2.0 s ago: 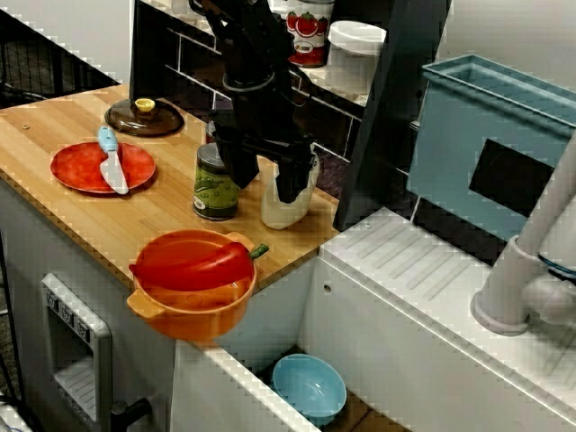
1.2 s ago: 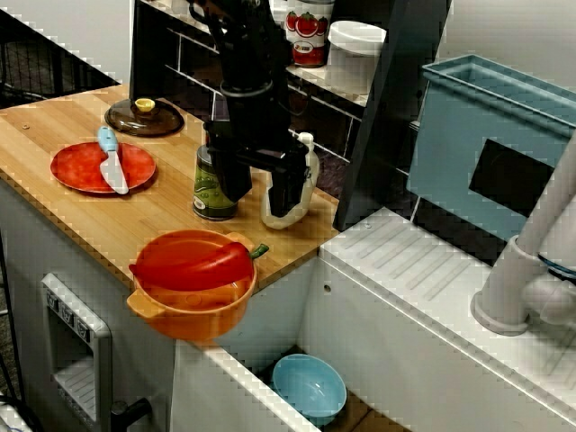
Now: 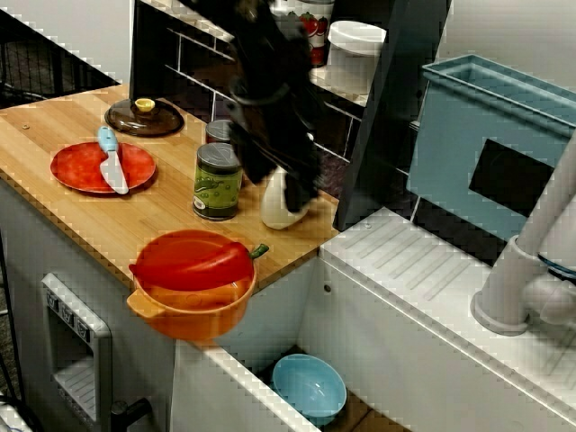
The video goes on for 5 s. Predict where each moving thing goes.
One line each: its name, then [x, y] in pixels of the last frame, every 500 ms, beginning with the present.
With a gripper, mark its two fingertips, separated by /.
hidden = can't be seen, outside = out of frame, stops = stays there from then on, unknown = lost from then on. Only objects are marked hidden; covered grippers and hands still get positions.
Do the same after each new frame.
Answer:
black robot gripper: [257, 181]/[293, 210] [231, 139]/[266, 165] [233, 144]/[271, 168] [252, 166]/[290, 189] [254, 166]/[293, 187] [249, 164]/[288, 186] [245, 158]/[283, 180] [253, 157]/[291, 179] [256, 168]/[294, 190] [259, 177]/[297, 198] [262, 187]/[297, 205]

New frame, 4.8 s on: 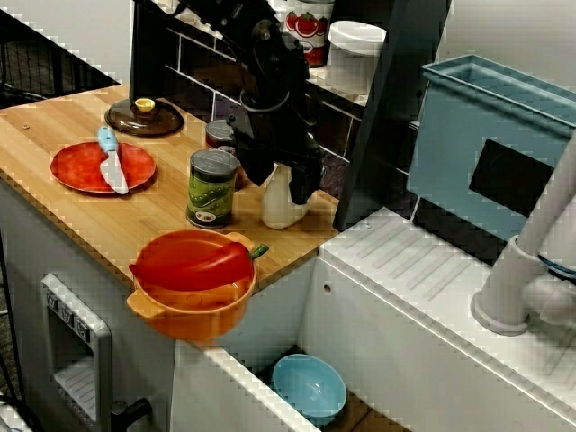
white milk jug: [290, 185] [291, 187] [278, 167] [269, 149] [276, 122] [301, 119] [333, 140] [358, 178] [357, 251] [355, 363] [362, 411]
blue bowl: [309, 390] [309, 390] [309, 390] [309, 390] [309, 390] [309, 390] [309, 390] [309, 390] [309, 390] [315, 394] [321, 394]
black robot gripper: [260, 184]/[299, 203] [265, 191]/[294, 206] [252, 171]/[279, 182] [241, 152]/[268, 161] [247, 125]/[275, 133] [271, 124]/[299, 130] [299, 145]/[329, 151] [325, 181]/[355, 188] [338, 194]/[373, 205] [337, 202]/[378, 217] [315, 196]/[356, 210]

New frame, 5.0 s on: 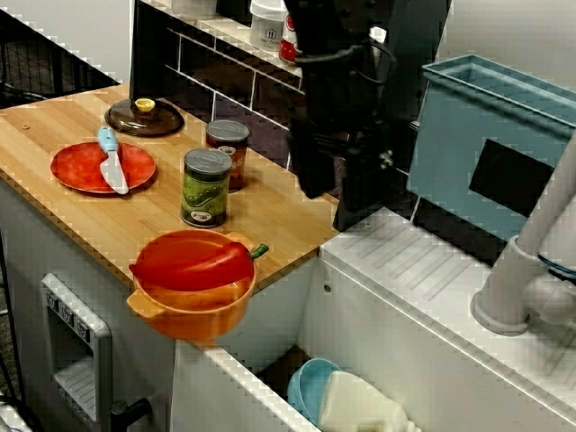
black robot gripper: [315, 196]/[356, 210] [276, 144]/[315, 155] [227, 120]/[263, 129] [186, 105]/[223, 114] [155, 99]/[192, 107] [127, 108]/[163, 116] [107, 129]/[141, 140] [103, 160]/[135, 173] [132, 183]/[144, 186] [146, 174]/[156, 176] [154, 186]/[164, 189]

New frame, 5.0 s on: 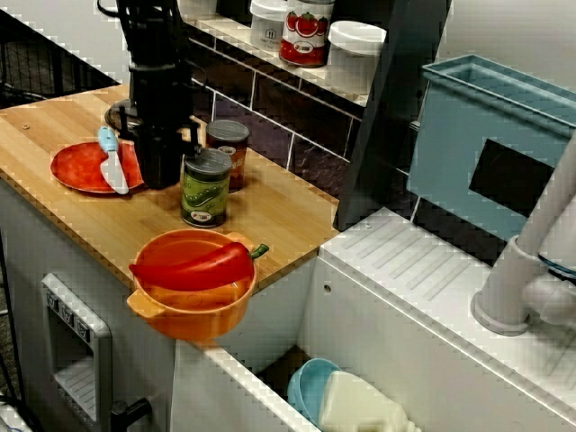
green can: [206, 188] [230, 190] [247, 189] [263, 189] [277, 188] [283, 188] stops
black robot gripper: [154, 186]/[164, 189] [181, 207]/[191, 209] [202, 213]/[212, 216] [222, 220]/[232, 223] [237, 222]/[247, 225] [235, 219]/[248, 222] [208, 190]/[236, 193] [181, 158]/[222, 162] [166, 140]/[204, 148] [152, 122]/[187, 133] [145, 117]/[180, 130]

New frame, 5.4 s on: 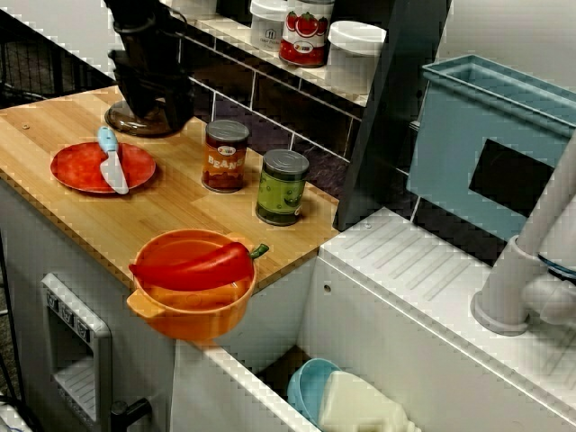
orange beans can: [225, 157] [233, 156] [236, 158] stops
black robot gripper: [141, 116]/[176, 130] [167, 138]/[201, 150] [167, 143]/[201, 152] [165, 140]/[198, 147] [160, 135]/[193, 140] [160, 133]/[192, 138] [192, 144]/[224, 154] [180, 150]/[211, 163] [156, 149]/[181, 161] [153, 167]/[178, 182] [147, 187]/[172, 205]

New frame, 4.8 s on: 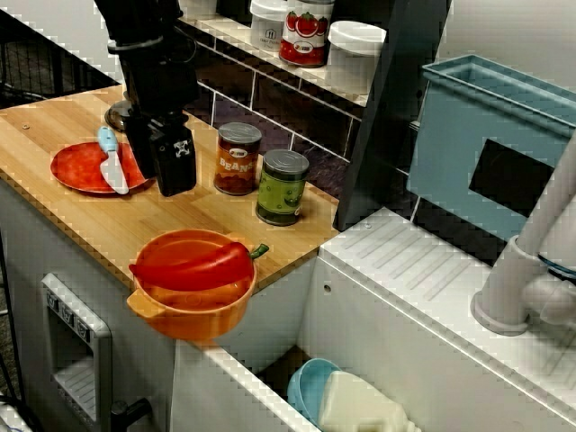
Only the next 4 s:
orange pot: [193, 285] [193, 285] [193, 285] [193, 285] [193, 285] [195, 275] [200, 244] [205, 210] [208, 189]
red chili pepper: [201, 268] [201, 268] [201, 268] [201, 268] [201, 268] [201, 257] [205, 224] [210, 187] [212, 166]
black robot gripper: [151, 177]/[176, 194] [151, 197]/[177, 216] [156, 211]/[183, 232] [158, 222]/[185, 244] [163, 234]/[185, 256] [167, 234]/[181, 250] [169, 205]/[182, 218] [172, 170]/[185, 182] [174, 149]/[186, 161]

